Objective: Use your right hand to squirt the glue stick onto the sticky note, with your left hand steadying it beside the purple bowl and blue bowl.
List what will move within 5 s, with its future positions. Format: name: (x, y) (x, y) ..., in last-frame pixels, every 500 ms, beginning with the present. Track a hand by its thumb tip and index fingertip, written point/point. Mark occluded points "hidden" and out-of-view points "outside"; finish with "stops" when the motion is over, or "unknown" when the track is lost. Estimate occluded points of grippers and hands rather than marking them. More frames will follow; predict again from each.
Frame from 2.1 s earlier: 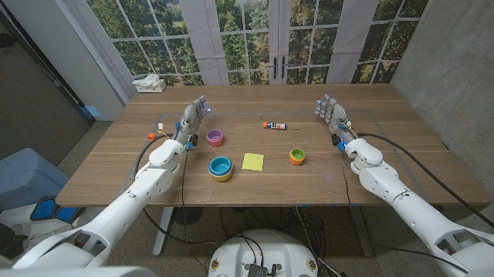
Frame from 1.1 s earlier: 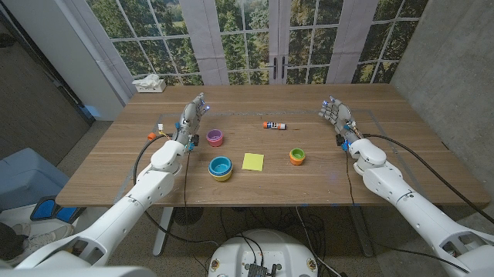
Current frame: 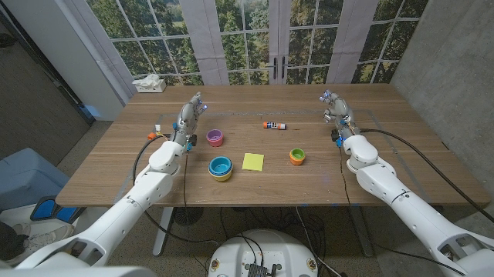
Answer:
right: (327, 91)/(320, 99) (326, 93)/(323, 97) (323, 93)/(318, 100) (317, 92)/(312, 100) (311, 90)/(305, 99) (306, 92)/(299, 101) (297, 92)/(292, 102) (289, 93)/(284, 102) (282, 93)/(278, 103) (277, 95)/(273, 105) (273, 97)/(268, 107)

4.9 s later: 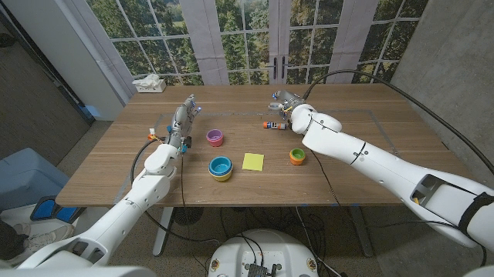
right: (273, 96)/(269, 106) (270, 101)/(265, 110) (267, 105)/(262, 113) (265, 107)/(261, 115) (265, 110)/(262, 117) (265, 114)/(262, 119) (266, 117)/(263, 121) (267, 120)/(265, 122) (269, 123)/(267, 122) stops

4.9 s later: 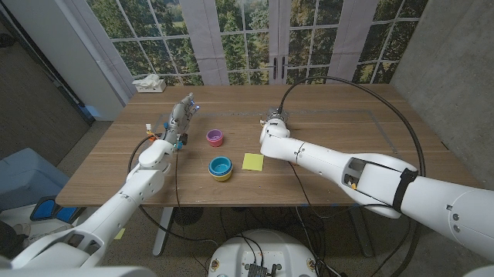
left: (192, 93)/(198, 107) (192, 92)/(199, 106) (193, 92)/(200, 105) (194, 91)/(200, 105) (195, 91)/(201, 105) (196, 90)/(202, 104) (196, 90)/(202, 103) (197, 88)/(202, 102) (198, 87)/(204, 101) stops

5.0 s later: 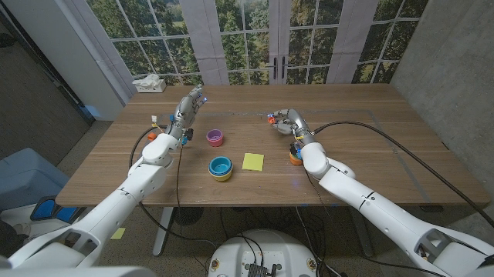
orange and white glue stick: (274, 123) (275, 122) (274, 122) (273, 122) (272, 123) (272, 126) (272, 129) (271, 132) stops
left: (201, 85)/(206, 99) (204, 85)/(208, 99) (211, 87)/(212, 101) (215, 92)/(214, 104) (218, 97)/(214, 108) (221, 103)/(215, 112) (223, 110)/(216, 118) (228, 117)/(220, 124) (234, 125)/(225, 131) (236, 132)/(237, 134) (235, 139)/(244, 138)
right: (275, 120)/(268, 115) (276, 119)/(269, 115) (276, 119)/(269, 113) (276, 119)/(268, 114) (276, 121)/(267, 115) (276, 123)/(267, 117) (276, 126)/(267, 121) (275, 129)/(266, 123) stops

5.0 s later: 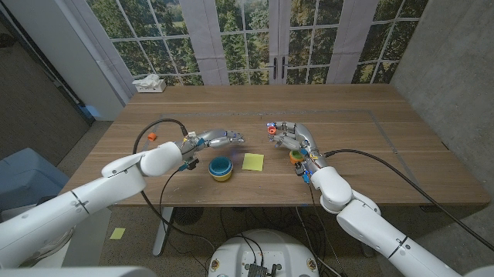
left: (235, 139)/(244, 138) (241, 146)/(246, 146) (248, 154)/(252, 153) (253, 160)/(255, 159) (254, 160)/(254, 160) (254, 156)/(248, 161) (251, 159)/(244, 163) (248, 161)/(241, 164) (249, 162)/(244, 162) (252, 161)/(247, 161) (254, 157)/(248, 161)

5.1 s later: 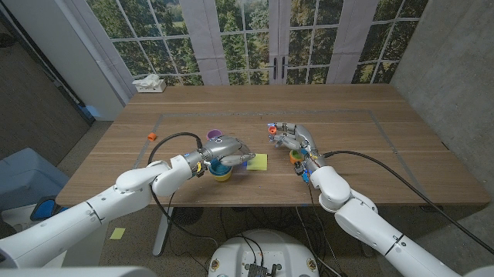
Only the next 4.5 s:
orange and white glue stick: (272, 135) (272, 133) (271, 132) (270, 134) (270, 137) (270, 141) (269, 143) (269, 146) (268, 147) (265, 147)
right: (276, 132)/(268, 125) (276, 131)/(268, 123) (276, 130)/(267, 122) (275, 130)/(266, 122) (274, 134)/(267, 126) (274, 138)/(267, 129) (273, 141)/(267, 132) (273, 142)/(266, 133) (272, 143)/(265, 134) (268, 143)/(262, 134)

